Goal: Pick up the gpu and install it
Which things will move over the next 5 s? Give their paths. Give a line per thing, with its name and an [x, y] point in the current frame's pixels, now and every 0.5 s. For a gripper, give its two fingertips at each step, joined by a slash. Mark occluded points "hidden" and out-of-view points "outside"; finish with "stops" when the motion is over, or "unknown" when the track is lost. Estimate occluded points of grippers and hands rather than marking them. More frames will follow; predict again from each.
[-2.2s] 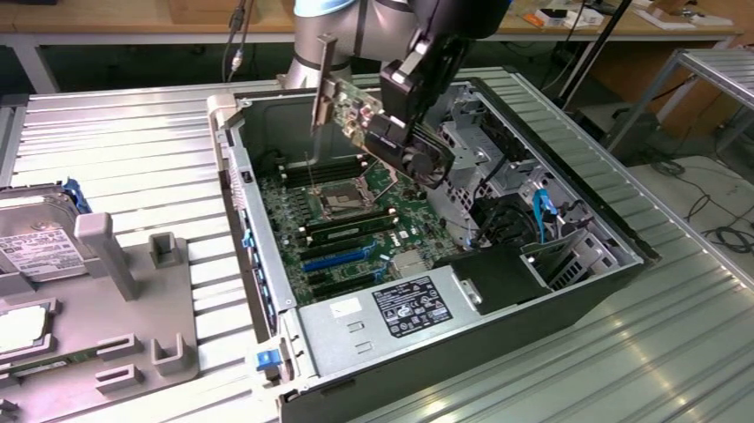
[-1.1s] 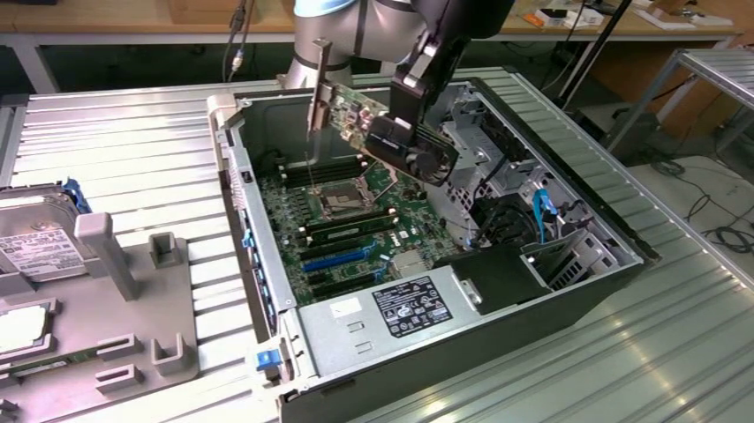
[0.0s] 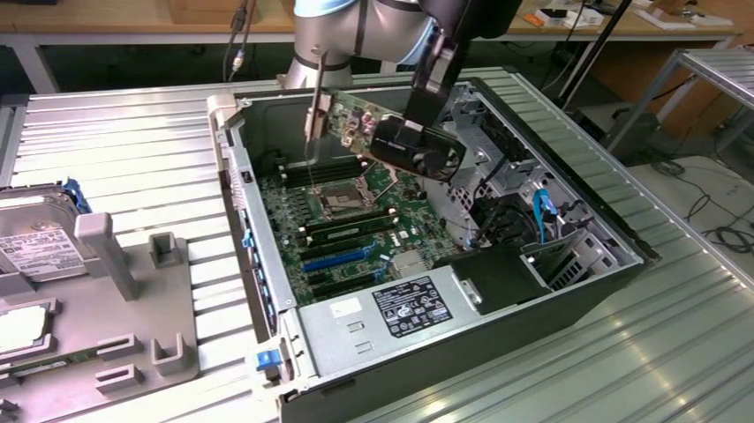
green graphics card with black cooler: [384, 134] [384, 135] [384, 136] [383, 139] [382, 143] [382, 146] [382, 148] [382, 151] [382, 154] stops

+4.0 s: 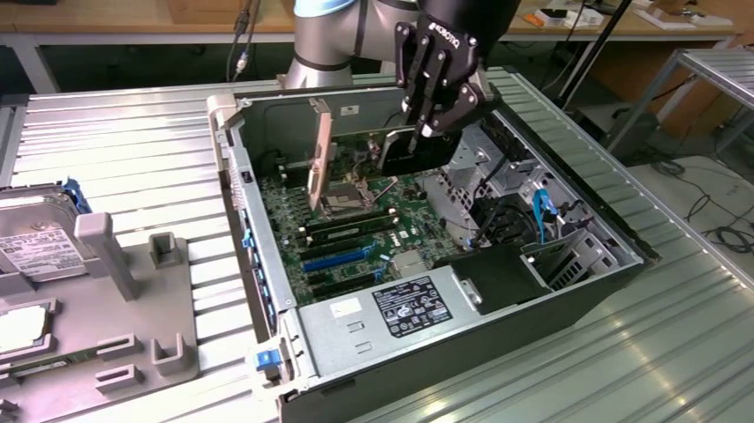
green graphics card with black cooler: [382, 154] [380, 155] [378, 156] [376, 157] [373, 157] [370, 155] [368, 154] [368, 154] [366, 155] stops
gripper: [407, 136]/[415, 147] [408, 136]/[415, 146] [408, 136]/[415, 147] [401, 143]/[408, 154] [396, 142]/[403, 152] [392, 139]/[399, 149] [390, 139]/[396, 148] [389, 138]/[395, 148] [387, 140]/[393, 150] stops

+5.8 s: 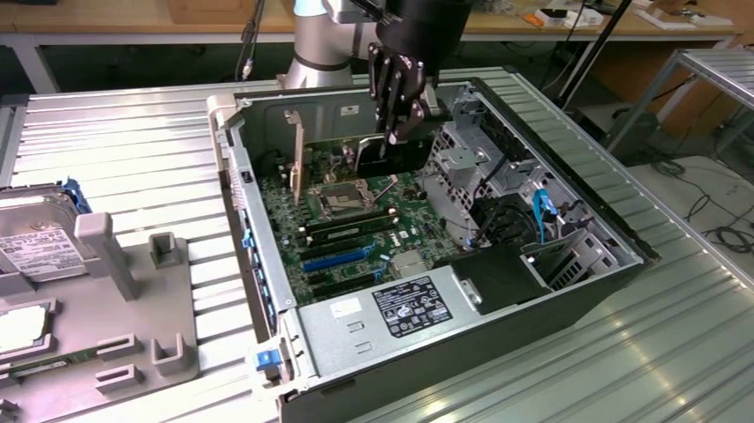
green graphics card with black cooler: [359, 159] [359, 159] [359, 160] [358, 163] [357, 166] [355, 169] [354, 172] [354, 178] [354, 185] [353, 191] [352, 197]
gripper: [381, 143]/[387, 153] [381, 143]/[387, 152] [381, 144]/[386, 154] [379, 148]/[385, 158] [378, 150]/[383, 160] [375, 152]/[380, 162] [373, 154]/[378, 164] [372, 160]/[378, 169] [373, 168]/[379, 178] [371, 178]/[377, 188] [370, 182]/[376, 193]

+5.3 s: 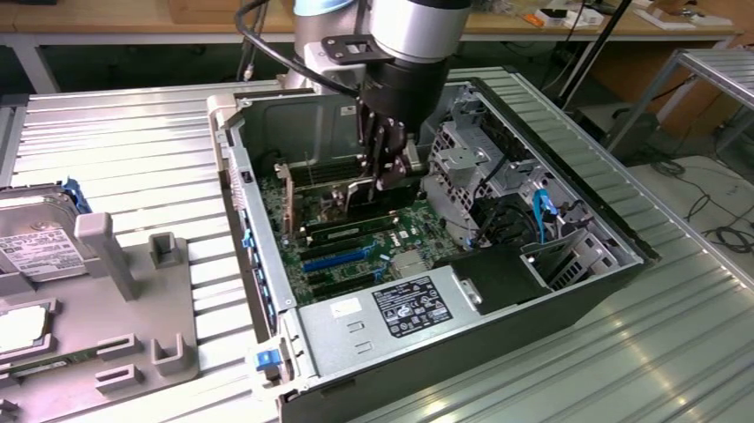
green graphics card with black cooler: [351, 201] [349, 209] [348, 218] [347, 222] [347, 224] [343, 228] [338, 233] stops
gripper: [370, 185]/[375, 195] [369, 194]/[374, 204] [368, 200]/[373, 210] [366, 206]/[371, 216] [366, 208]/[371, 218] [358, 216]/[363, 226] [356, 217]/[360, 227] [353, 218]/[358, 228] stops

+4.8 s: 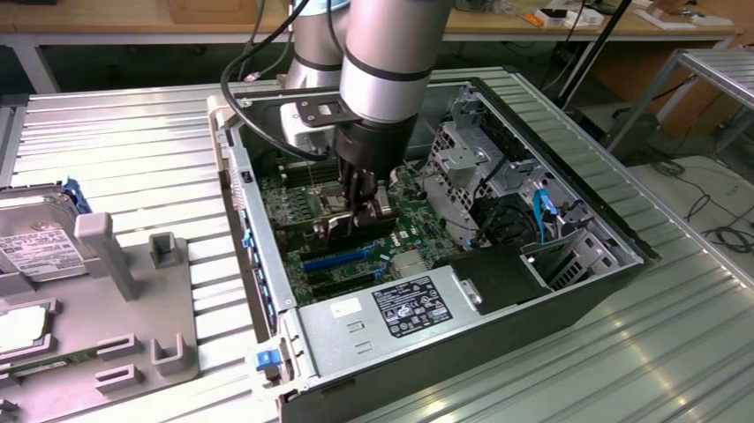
gripper: [350, 218]/[355, 228] [350, 218]/[354, 228] [348, 218]/[353, 228] [346, 218]/[351, 229] [346, 218]/[351, 229] [345, 227]/[349, 238] stops

